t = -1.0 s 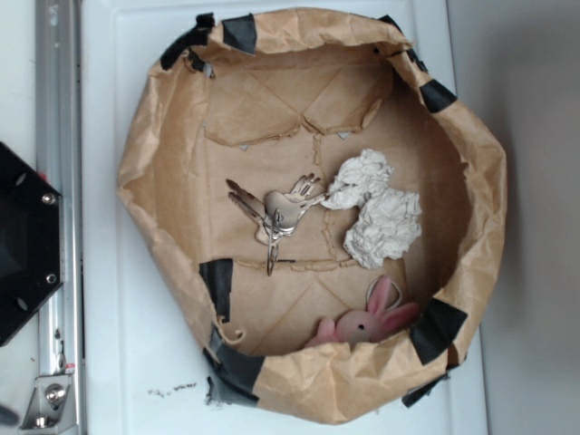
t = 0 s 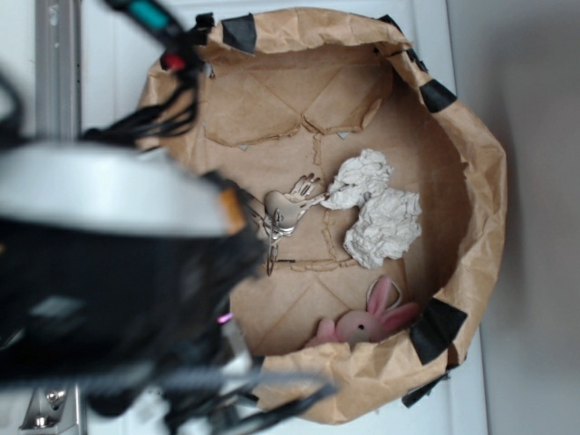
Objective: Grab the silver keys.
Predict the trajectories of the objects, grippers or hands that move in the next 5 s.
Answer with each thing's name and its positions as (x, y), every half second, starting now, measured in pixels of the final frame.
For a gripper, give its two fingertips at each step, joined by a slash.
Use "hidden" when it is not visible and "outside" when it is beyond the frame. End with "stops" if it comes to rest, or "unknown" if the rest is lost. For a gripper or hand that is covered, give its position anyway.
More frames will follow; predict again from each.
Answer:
robot's right gripper: (165, 210)/(209, 332) (228, 175)/(305, 251) (221, 163)/(296, 216) (202, 162)/(267, 212) (218, 189)/(284, 238) (279, 226)/(349, 276) (273, 223)/(340, 278) (246, 197)/(311, 254) (231, 195)/(292, 253) (238, 194)/(300, 250) (213, 208)/(262, 251)

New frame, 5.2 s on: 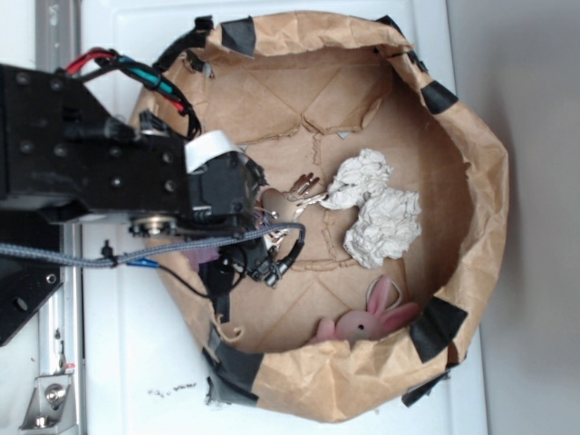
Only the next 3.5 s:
silver keys: (275, 212) (273, 214) (269, 218) (298, 206) (349, 184) hidden hidden hidden
crumpled white paper: (375, 208) (375, 208) (375, 208) (379, 199) (384, 183) (342, 185) (338, 183) hidden
robot's right gripper: (217, 212)/(253, 243) (225, 219)/(241, 233) (230, 215)/(247, 229) (352, 234)/(370, 248) (347, 175)/(369, 189) (181, 134)/(200, 153) (166, 111)/(187, 130) (312, 206)/(333, 229)

